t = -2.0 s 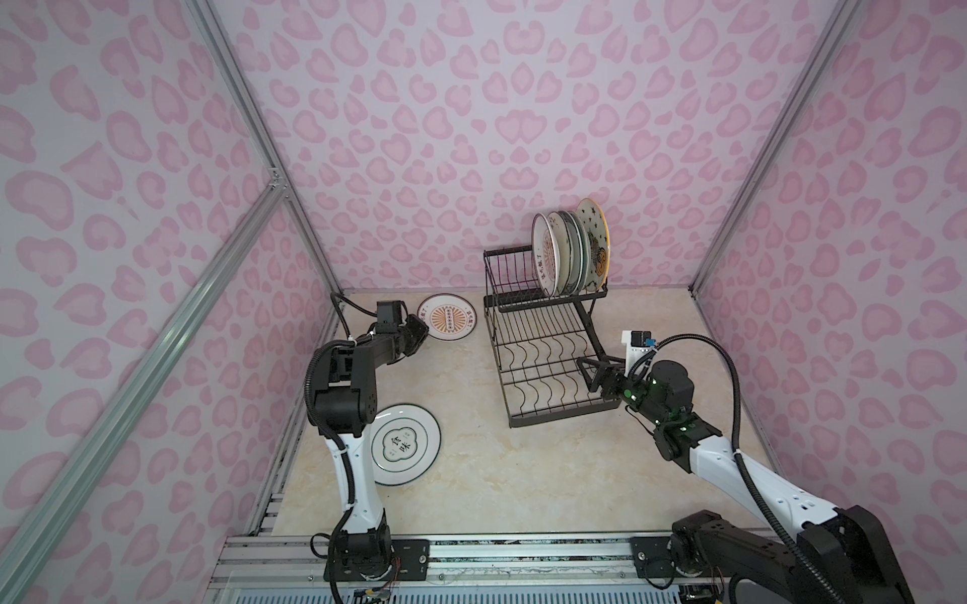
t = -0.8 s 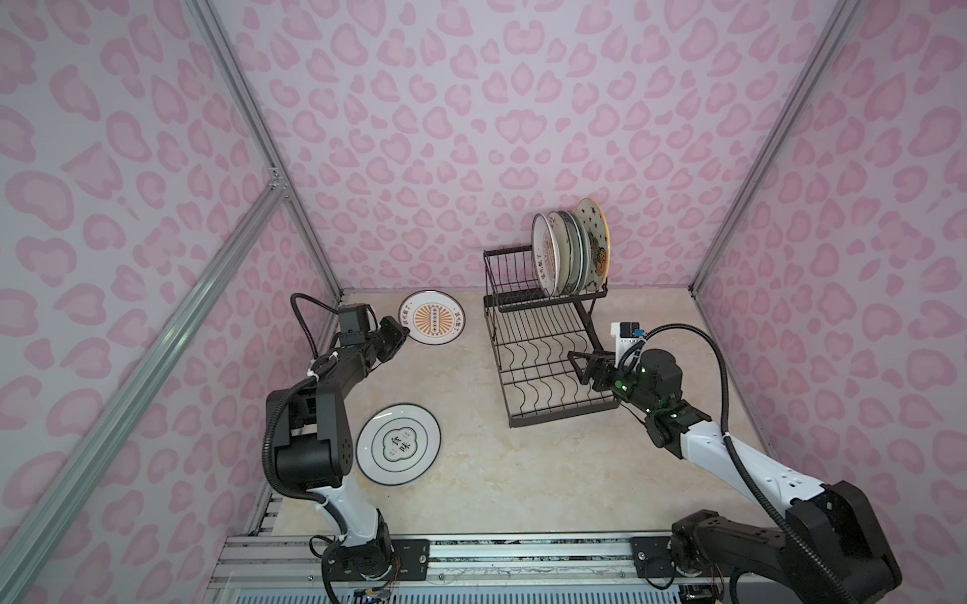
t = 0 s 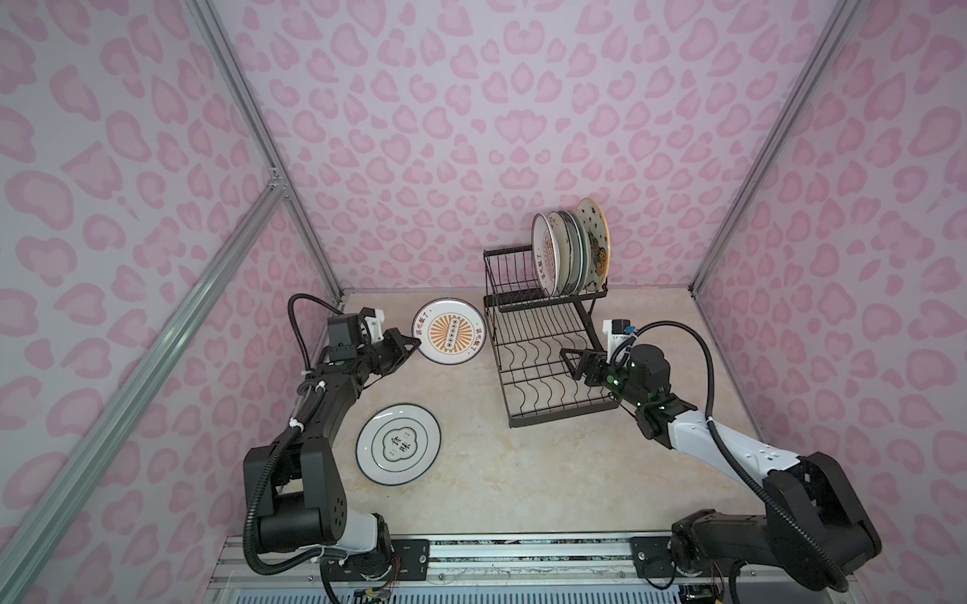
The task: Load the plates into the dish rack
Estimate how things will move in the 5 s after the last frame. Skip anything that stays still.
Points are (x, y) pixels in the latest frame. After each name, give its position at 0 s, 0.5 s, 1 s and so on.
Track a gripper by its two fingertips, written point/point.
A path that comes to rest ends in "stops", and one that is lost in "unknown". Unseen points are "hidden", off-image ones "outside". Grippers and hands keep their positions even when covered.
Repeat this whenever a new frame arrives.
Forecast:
small plate with orange sunburst: (449, 331) (471, 350) (494, 358) (509, 359) (517, 355) (517, 353) (514, 358) (515, 359) (515, 359) (516, 356) (516, 331)
robot's left gripper: (419, 342)/(420, 342) (439, 359)/(440, 359) (462, 364)/(463, 363) (479, 363)/(480, 362) (484, 359)/(485, 359) (484, 358)/(485, 358) (481, 359)/(486, 355) (478, 360)/(487, 355) (469, 354)/(479, 351) (462, 355)/(473, 352) (454, 352)/(466, 349)
robot's right gripper: (562, 351)/(582, 352) (551, 348)/(570, 350) (550, 347)/(560, 349) (545, 352)/(551, 353) (542, 353)/(544, 354) (543, 352)/(544, 353) (541, 354)/(542, 354) (541, 355)/(541, 355) (542, 354)/(543, 355) (542, 354)/(543, 354) (548, 326)/(549, 325)

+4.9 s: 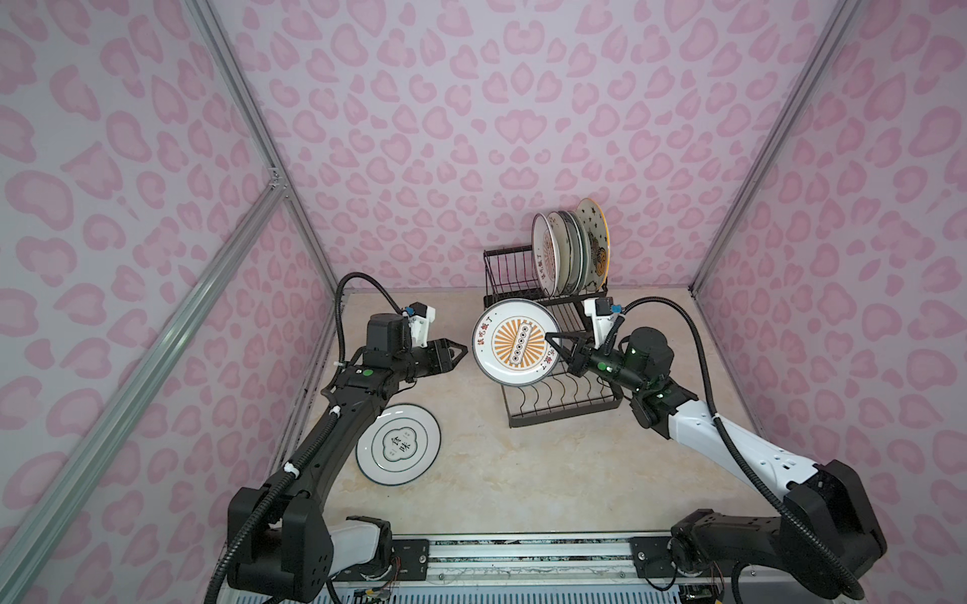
small plate with orange sunburst: (517, 341) (515, 290) (513, 257) (512, 250) (511, 243) (520, 248) (523, 252) (523, 254) stops
robot's right gripper: (547, 335)/(548, 335) (549, 282)/(549, 282) (543, 248)/(545, 248) (538, 234)/(539, 234) (527, 235)/(528, 235) (536, 239)/(537, 239) (534, 243)/(535, 243) (533, 243)/(534, 243) (534, 249)/(535, 249) stops

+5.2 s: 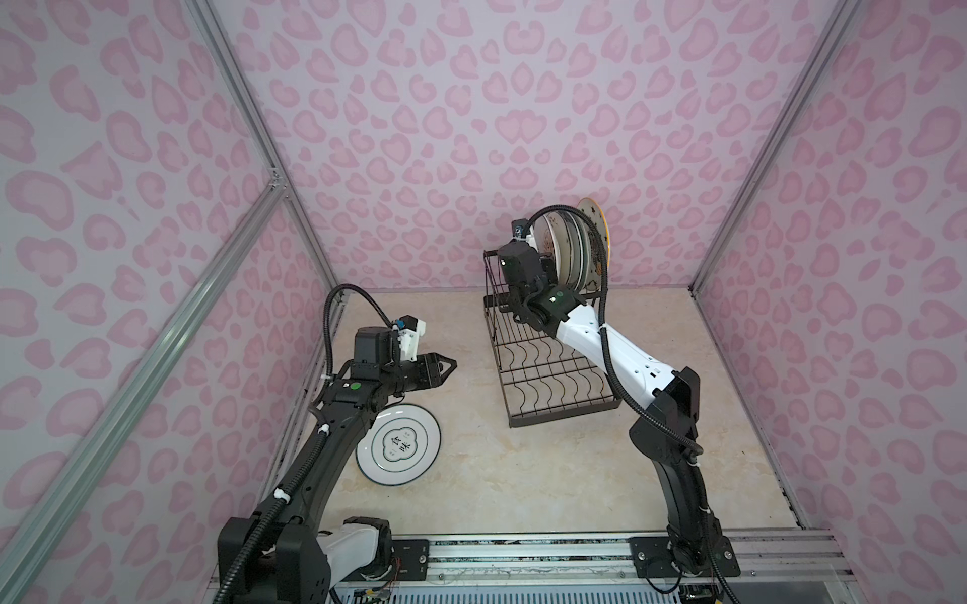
robot's left gripper: (443, 366)/(455, 363) (443, 366)/(455, 364) (440, 367)/(453, 364) (432, 366)/(446, 362) (415, 411)/(429, 402) (410, 463)/(423, 448) (409, 471)/(422, 456) stops
robot's right gripper: (535, 255)/(537, 254) (531, 257)/(545, 255) (527, 247)/(547, 243) (524, 252)/(551, 244) (524, 266)/(548, 256) (501, 308)/(518, 297) (463, 394)/(477, 386) (438, 414)/(450, 412) (433, 422)/(443, 422) (433, 428)/(439, 428) (431, 430)/(435, 430)

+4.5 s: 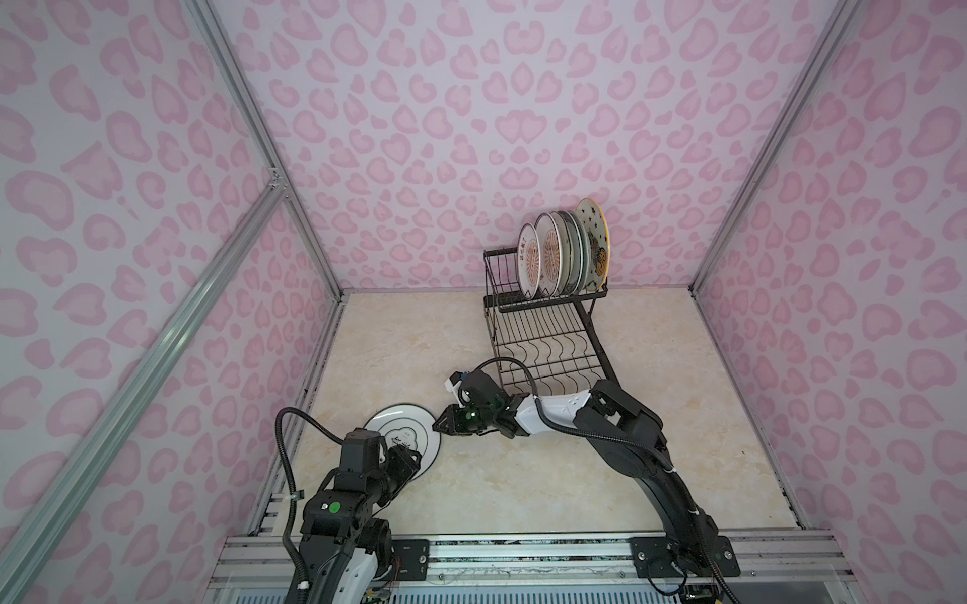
white plate with dark rim: (399, 444) (400, 443) (401, 442) (405, 436) (420, 408) (452, 391) (492, 383) (496, 374) (491, 371) stops
robot's left gripper: (407, 470)/(419, 455) (406, 470)/(419, 455) (406, 469)/(419, 454) (403, 442)/(417, 428) (403, 395)/(419, 385) (415, 353)/(432, 348) (427, 373)/(442, 368) (437, 379)/(450, 373) (445, 379)/(457, 373) stops
robot's right gripper: (433, 428)/(439, 428) (431, 430)/(434, 430) (430, 428)/(431, 428) (438, 420)/(439, 420) (448, 394)/(448, 394) (486, 376)/(487, 376) (527, 378)/(528, 378) (531, 369)/(531, 369) (526, 365)/(526, 365) stops

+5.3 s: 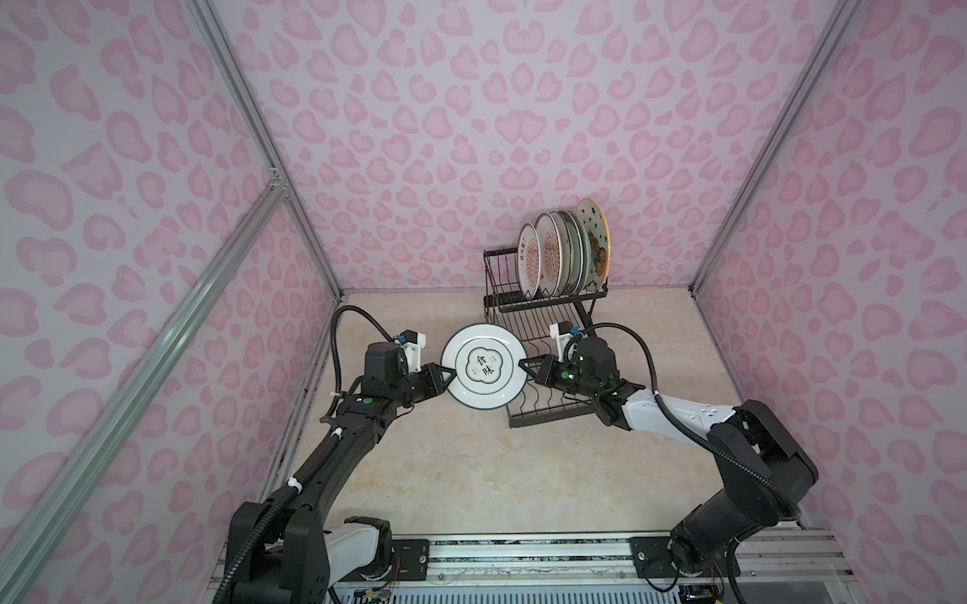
white plate with dark rim: (485, 365) (485, 364) (486, 361) (479, 358) (469, 352) (467, 345) (464, 343) (462, 342) (464, 344) (465, 340) (463, 326)
robot's left gripper: (452, 375)/(456, 373) (454, 372)/(455, 371) (454, 368)/(456, 368) (449, 366)/(450, 366) (439, 365)/(440, 365) (437, 360)/(438, 359) (436, 357)/(437, 356) (430, 361)/(439, 356) (426, 364)/(438, 358) (409, 362)/(425, 357) (405, 365)/(421, 360)
robot's right gripper: (520, 363)/(520, 363) (520, 362)/(520, 362) (521, 360)/(522, 361) (518, 358)/(522, 360) (510, 360)/(516, 362) (492, 359)/(494, 359) (490, 353)/(491, 354) (489, 355)/(489, 355) (491, 355)/(491, 356) (494, 349)/(495, 349) (492, 335)/(492, 335)

